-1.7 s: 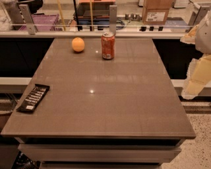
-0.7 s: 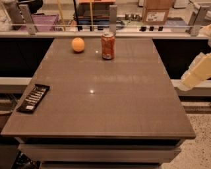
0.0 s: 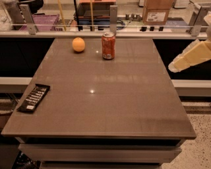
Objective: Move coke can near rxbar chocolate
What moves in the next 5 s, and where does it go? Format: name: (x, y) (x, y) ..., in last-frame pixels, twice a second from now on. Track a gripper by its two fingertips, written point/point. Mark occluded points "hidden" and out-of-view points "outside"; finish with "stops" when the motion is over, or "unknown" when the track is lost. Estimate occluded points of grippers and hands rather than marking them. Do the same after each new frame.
robot gripper: (170, 68)/(205, 18) (164, 57)/(197, 11) (154, 55)/(186, 11) (141, 55)/(173, 14) (130, 52)/(160, 15) (122, 51)/(153, 20) (118, 51)/(147, 25) (113, 52)/(141, 29) (107, 53)/(134, 31) (103, 51)/(129, 30) (99, 49)/(125, 29)

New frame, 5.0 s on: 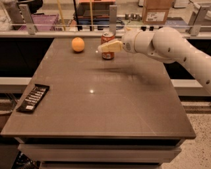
red coke can: (108, 46) (108, 46) (108, 46) (108, 46) (106, 46) (105, 46) (104, 45) (100, 45) (92, 48) (82, 50) (74, 53)
robot gripper: (99, 49)/(125, 29) (100, 47)/(119, 31) (100, 44)/(113, 32) (100, 43)/(109, 33) (99, 43)/(108, 33) (97, 42)/(107, 33) (95, 42)/(105, 32) (91, 43)/(101, 31) (83, 46)/(93, 33) (71, 48)/(82, 35) (63, 51)/(74, 37)

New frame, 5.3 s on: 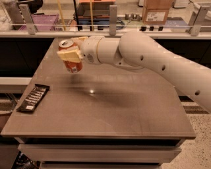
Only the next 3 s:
red coke can: (70, 56) (66, 62) (64, 69) (59, 74) (57, 76) (57, 76) (55, 76)
robot gripper: (58, 53)/(70, 40) (53, 60)/(66, 46) (51, 67)/(64, 52) (46, 72)/(58, 57) (44, 74)/(56, 59) (43, 74)/(56, 59) (42, 74)/(55, 59)

